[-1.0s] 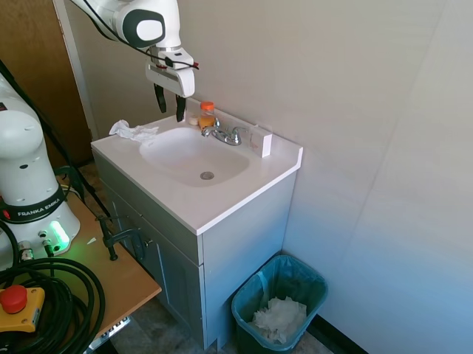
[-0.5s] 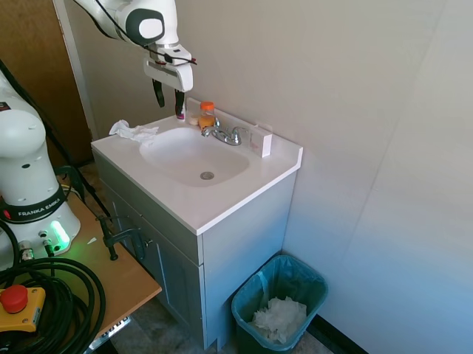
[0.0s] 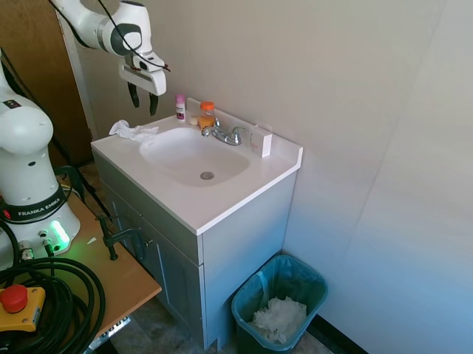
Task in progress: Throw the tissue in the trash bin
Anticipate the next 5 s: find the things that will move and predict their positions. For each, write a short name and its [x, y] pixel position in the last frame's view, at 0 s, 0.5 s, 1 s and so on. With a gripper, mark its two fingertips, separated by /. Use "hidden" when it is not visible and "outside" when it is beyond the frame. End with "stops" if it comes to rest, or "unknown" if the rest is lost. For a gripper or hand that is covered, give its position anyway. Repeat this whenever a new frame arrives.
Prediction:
crumpled white tissue: [133, 132] [134, 133] [135, 134] [136, 134] [138, 134] [163, 124] [197, 110] [229, 100] [257, 134] [285, 169] [305, 194]
robot gripper: [137, 107]/[152, 116] [134, 118]/[149, 127] [132, 128]/[145, 138] [133, 134]/[143, 142] [137, 137]/[141, 142] [162, 128]/[165, 132] [196, 115]/[198, 118] [229, 106]/[230, 108] [254, 142]/[256, 144] [280, 178]/[281, 181] [299, 204]/[300, 207]

